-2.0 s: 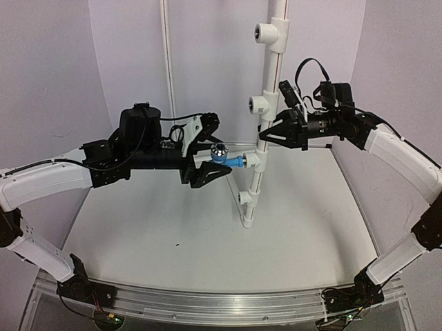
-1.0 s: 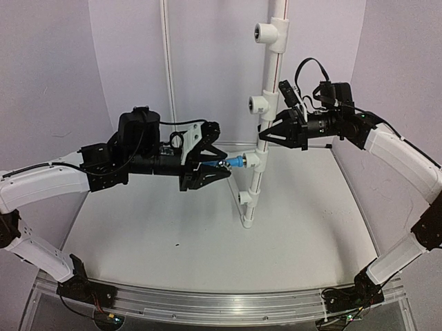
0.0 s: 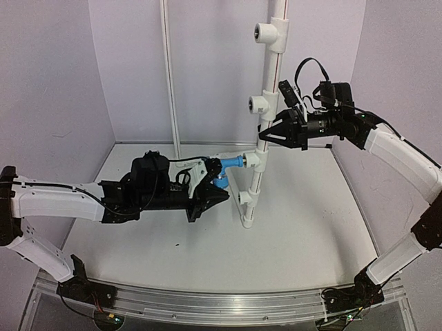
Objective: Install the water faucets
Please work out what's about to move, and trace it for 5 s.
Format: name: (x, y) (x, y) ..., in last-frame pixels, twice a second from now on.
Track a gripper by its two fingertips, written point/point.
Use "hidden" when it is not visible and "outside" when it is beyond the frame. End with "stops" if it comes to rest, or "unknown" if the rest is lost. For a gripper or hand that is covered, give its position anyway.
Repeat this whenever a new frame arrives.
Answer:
blue faucet with chrome cap: (223, 169) (222, 167) (222, 165) (222, 161) (221, 160) (221, 157) (221, 157) (223, 161) (224, 166) stops
left gripper: (229, 197)/(228, 192) (227, 181)/(225, 179) (227, 181)/(225, 178) (215, 169)/(213, 166) (213, 168)/(211, 161) (214, 161)/(212, 152) (215, 156)/(214, 149) (223, 152)/(221, 146) (233, 161)/(232, 158) (233, 185)/(232, 181) (228, 179)/(227, 176)

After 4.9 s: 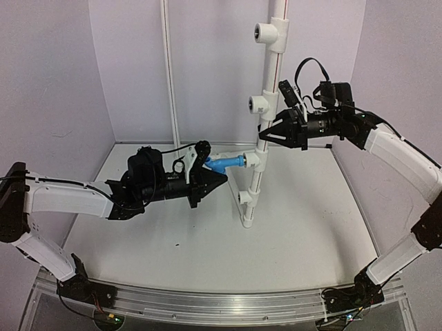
blue faucet with chrome cap: (223, 165) (223, 163) (223, 162) (222, 160) (222, 158) (222, 156) (222, 155) (223, 158) (224, 163) (225, 167) (224, 168)
left gripper: (228, 179)/(227, 177) (228, 177)/(227, 174) (227, 176)/(226, 173) (221, 172)/(219, 168) (216, 164)/(213, 158) (214, 159)/(212, 153) (217, 152)/(216, 149) (225, 147)/(224, 144) (228, 152)/(227, 148) (232, 156)/(230, 153) (232, 172)/(231, 169)

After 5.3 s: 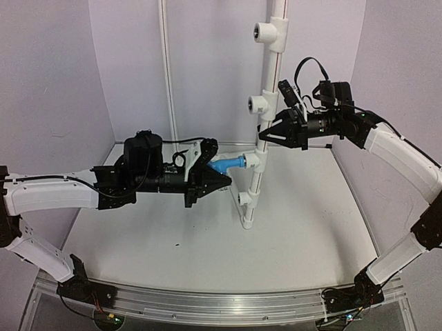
left gripper: (232, 183)/(231, 179) (225, 181)/(224, 178) (221, 176)/(219, 173) (217, 171)/(215, 166) (213, 167)/(211, 160) (211, 161)/(210, 154) (213, 150)/(212, 144) (218, 141)/(215, 135) (218, 147)/(213, 138) (216, 153)/(214, 149) (220, 144)/(215, 144)

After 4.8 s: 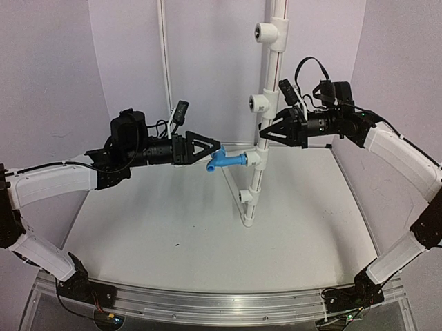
left gripper: (220, 146)/(218, 143) (219, 140)/(209, 147) (218, 150)/(210, 170) (215, 147)/(213, 174) (219, 142)/(219, 170) (223, 142)/(222, 163) (223, 154)/(216, 150) (220, 163)/(215, 143) (225, 173)/(224, 148) (229, 184)/(230, 161) (229, 174)/(228, 161)

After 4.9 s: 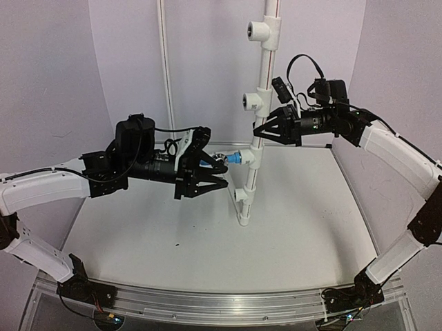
left gripper: (228, 184)/(228, 169) (231, 147)/(229, 138) (235, 157)/(233, 151) (232, 176)/(230, 171) (226, 184)/(223, 181) (222, 173)/(219, 169) (217, 165)/(212, 155) (212, 161)/(209, 150) (211, 159)/(209, 147) (208, 152)/(206, 143) (206, 145)/(204, 139)

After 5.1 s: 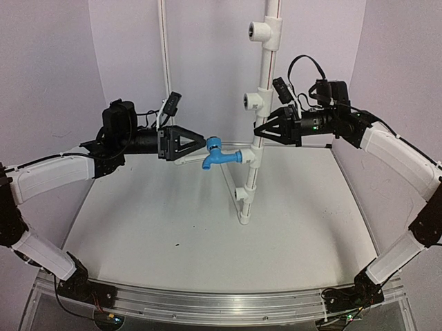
left gripper: (206, 143)/(204, 139) (223, 151)/(217, 145) (226, 153)/(218, 144) (226, 155)/(216, 141) (226, 158)/(216, 141) (231, 157)/(220, 138) (234, 152)/(222, 138) (233, 146)/(226, 140) (233, 145)/(226, 139) (231, 149)/(224, 140) (232, 152)/(223, 141)

